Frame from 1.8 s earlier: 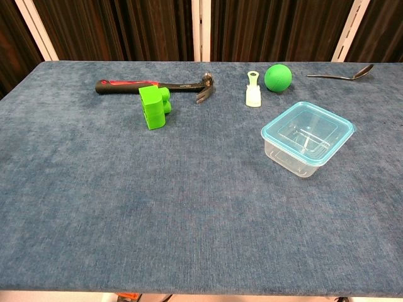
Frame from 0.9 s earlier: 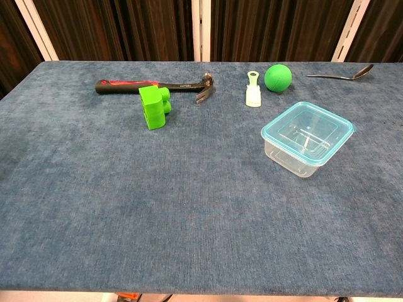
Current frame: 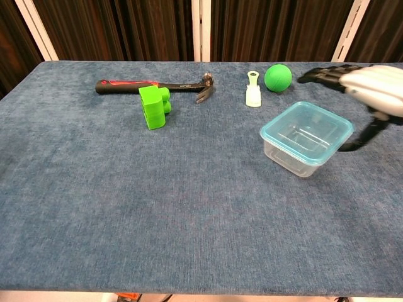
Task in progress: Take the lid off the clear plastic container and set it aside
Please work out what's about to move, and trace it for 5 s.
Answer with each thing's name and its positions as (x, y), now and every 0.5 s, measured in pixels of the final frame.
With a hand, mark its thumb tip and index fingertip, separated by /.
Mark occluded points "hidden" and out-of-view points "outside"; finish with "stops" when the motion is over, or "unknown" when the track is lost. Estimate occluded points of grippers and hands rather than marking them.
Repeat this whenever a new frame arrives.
clear plastic container: (304, 142) (239, 122) (234, 125) (234, 125) (234, 125) (234, 125) (234, 125) (234, 126) (218, 132) (209, 135) (210, 136)
translucent blue lid: (307, 132) (239, 111) (236, 116) (236, 116) (236, 116) (236, 116) (236, 116) (236, 117) (219, 122) (209, 126) (210, 126)
left robot hand: outside outside outside outside (162, 122)/(215, 72) (186, 133)/(229, 89) (200, 136)/(238, 92) (208, 142)/(244, 101) (190, 149)/(225, 105) (181, 153)/(215, 108) (182, 154)/(216, 109)
right robot hand: (336, 149)/(298, 81) (244, 136)/(201, 67) (286, 150)/(241, 77) outside outside outside outside (385, 122)/(364, 30) (309, 141)/(280, 51) (254, 152)/(220, 65) (239, 154)/(205, 68)

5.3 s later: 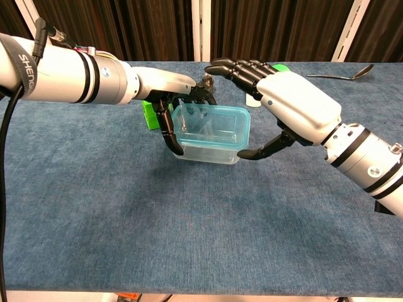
translucent blue lid: (210, 126) (210, 125) (210, 123) (208, 120) (207, 117) (207, 111) (207, 103) (218, 56) (291, 69) (324, 108) (325, 127)
left robot hand: (182, 154)/(216, 109) (182, 154)/(216, 108) (183, 153)/(216, 108) (181, 151)/(212, 106) (181, 152)/(213, 106) (180, 150)/(212, 103) (171, 140)/(205, 89) (145, 125)/(177, 69) (94, 101)/(117, 39) (50, 95)/(67, 28) outside
right robot hand: (238, 154)/(205, 70) (239, 149)/(207, 63) (239, 144)/(209, 56) (237, 139)/(208, 67) (232, 123)/(214, 81) (228, 116)/(223, 103) (229, 105)/(228, 96) (243, 60)/(243, 49) (314, 71)/(315, 61) (350, 122)/(340, 60) outside

